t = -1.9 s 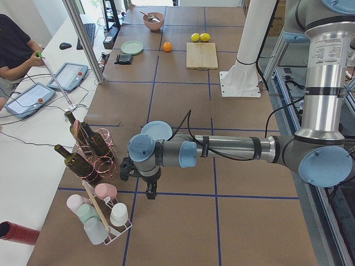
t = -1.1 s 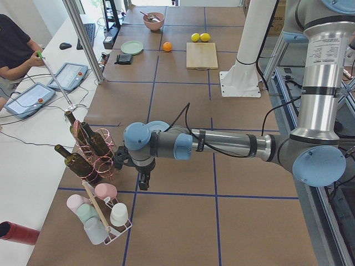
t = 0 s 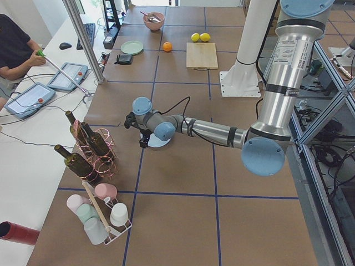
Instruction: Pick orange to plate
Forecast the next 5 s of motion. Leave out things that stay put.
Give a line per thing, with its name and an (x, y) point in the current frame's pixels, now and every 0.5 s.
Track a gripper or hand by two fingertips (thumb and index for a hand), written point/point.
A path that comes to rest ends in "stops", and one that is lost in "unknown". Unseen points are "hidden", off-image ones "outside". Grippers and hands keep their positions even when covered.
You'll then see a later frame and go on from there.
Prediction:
light blue plate: (156, 134) (156, 134) (156, 134) (157, 133) (157, 132) (156, 127) (149, 101) (158, 88) (164, 79) stops
hand on the left: (38, 52)/(45, 58) (36, 51)/(43, 58) (34, 51)/(42, 58) (33, 50)/(41, 58) (31, 50)/(40, 58) (30, 49)/(39, 58) (34, 50)/(42, 58) stops
robot's left gripper: (146, 146)/(153, 133) (149, 148)/(153, 135) (151, 152)/(154, 140) (153, 152)/(155, 144) (154, 148)/(154, 148) (154, 136)/(155, 136) (149, 112)/(149, 111) (163, 92)/(163, 91) (166, 87)/(166, 86) (167, 88)/(167, 87) (167, 90)/(165, 82)
robot's right gripper: (170, 6)/(170, 3) (170, 6)/(170, 3) (170, 6)/(170, 3) (169, 6)/(169, 2) (169, 6)/(169, 2) (169, 6)/(169, 2) (169, 7)/(169, 3) (168, 10)/(168, 7) (166, 14)/(167, 10) (165, 17)/(167, 13) (166, 19)/(167, 16)

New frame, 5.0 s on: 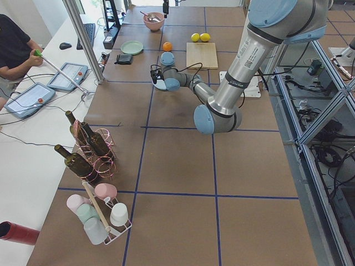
orange: (168, 47) (168, 47) (168, 47) (167, 47) (167, 47) (165, 46) (164, 45) (163, 44) (162, 52) (162, 60) (162, 68)
robot's left gripper: (167, 90)/(165, 82) (160, 91)/(158, 79) (151, 93)/(152, 81) (146, 97)/(148, 85) (145, 99)/(147, 87) (145, 99)/(147, 87) (145, 99)/(147, 87) (145, 99)/(147, 87) (142, 102)/(145, 90) (134, 115)/(139, 103) (133, 125)/(140, 113)
robot's right gripper: (166, 19)/(167, 16) (167, 30)/(168, 26) (170, 42)/(171, 37) (171, 48)/(172, 42) (169, 52)/(170, 45) (167, 50)/(167, 44) (165, 50)/(166, 44) (162, 47)/(163, 42) (158, 48)/(159, 44) (159, 60)/(161, 56) (161, 73)/(163, 68)

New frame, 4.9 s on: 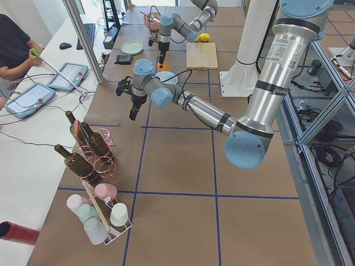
orange: (162, 66) (163, 75) (163, 77) stops
robot's left gripper: (133, 121)/(139, 109) (134, 129)/(141, 117) (133, 133)/(141, 121) (134, 134)/(140, 122) (132, 137)/(139, 125) (130, 150)/(139, 136) (139, 169)/(148, 153) (147, 178)/(156, 161) (154, 188)/(161, 169) (158, 194)/(161, 174) (156, 194)/(159, 173)
robot's right gripper: (161, 70)/(162, 65) (161, 77)/(162, 72) (161, 79)/(162, 73) (160, 78)/(162, 71) (161, 59)/(162, 52) (163, 33)/(162, 26) (166, 14)/(164, 9) (172, 8)/(170, 4) (175, 7)/(174, 4) stops

